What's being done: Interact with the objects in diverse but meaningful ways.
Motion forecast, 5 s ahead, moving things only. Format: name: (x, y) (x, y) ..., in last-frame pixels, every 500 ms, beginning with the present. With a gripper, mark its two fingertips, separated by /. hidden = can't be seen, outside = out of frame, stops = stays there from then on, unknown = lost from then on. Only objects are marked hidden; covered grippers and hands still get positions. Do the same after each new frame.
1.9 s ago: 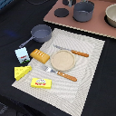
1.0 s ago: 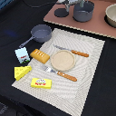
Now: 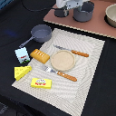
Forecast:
gray pot: (84, 12) (83, 12) (82, 12) (83, 12) (83, 9) (81, 5) (77, 2) (71, 1) (67, 1) (65, 2) (64, 3)
gripper: (68, 13)/(79, 9) (67, 15)/(79, 11) (71, 15)/(76, 13) (74, 14)/(74, 14) (76, 11)/(76, 11) (74, 5)/(74, 5) (69, 4)/(69, 4) (63, 3)/(63, 3) (59, 2)/(59, 2) (58, 2)/(58, 2) (56, 4)/(56, 4)

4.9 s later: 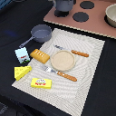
gray pot: (64, 2) (63, 4) (62, 6) (62, 7) stops
gripper: (56, 4)/(56, 4) (55, 6)/(55, 6) (54, 7)/(55, 7) (51, 9)/(58, 6) outside outside outside outside (47, 5)/(61, 2) (42, 15)/(56, 10) (39, 22)/(50, 15)

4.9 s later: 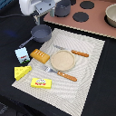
toy bread loaf: (40, 56) (40, 56) (40, 56) (40, 56) (40, 56) (40, 56) (40, 56) (40, 56) (42, 57) (43, 57) (43, 57)
white woven placemat: (62, 69) (62, 69) (62, 69) (62, 69) (62, 69) (62, 69) (62, 69) (62, 69) (63, 70) stops
wooden-handled fork: (59, 73) (59, 73) (59, 73) (59, 73) (59, 73) (59, 73) (59, 73) (59, 73) (60, 74) stops
yellow butter block: (41, 83) (41, 83) (41, 83) (41, 83) (41, 83) (41, 83) (41, 83) (41, 83) (43, 84) stops
gripper: (39, 21)/(51, 14) (36, 31)/(46, 22) (35, 40)/(45, 30) (35, 45)/(45, 35) (36, 50)/(46, 40) (36, 55)/(45, 45) (36, 59)/(45, 49) (37, 59)/(44, 52) (39, 60)/(44, 54) (41, 59)/(46, 53) (43, 59)/(45, 52)

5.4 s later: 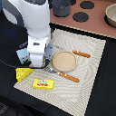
toy bread loaf: (43, 57) (39, 53) (34, 46) (35, 39) (39, 32) (46, 25) (53, 26) (59, 27) (65, 28) (67, 31) (69, 34)
toy milk carton: (24, 56) (22, 56) (20, 56) stops
gripper: (42, 59)/(44, 52) (39, 56)/(41, 50) (33, 48)/(35, 42) (33, 42)/(35, 36) (37, 36)/(38, 29) (47, 23)/(47, 18) (55, 21)/(54, 16) (62, 26)/(62, 21) (66, 29)/(67, 23) (67, 32)/(70, 26) (69, 35)/(72, 30)

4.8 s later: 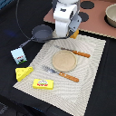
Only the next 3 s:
toy bread loaf: (69, 32) (69, 36) (70, 39) (71, 43) stops
gripper: (68, 34)/(71, 28) (69, 37)/(73, 32) (69, 41)/(75, 33) (70, 42)/(78, 33) (76, 34)/(85, 25) (77, 25)/(87, 16) (79, 19)/(88, 10)

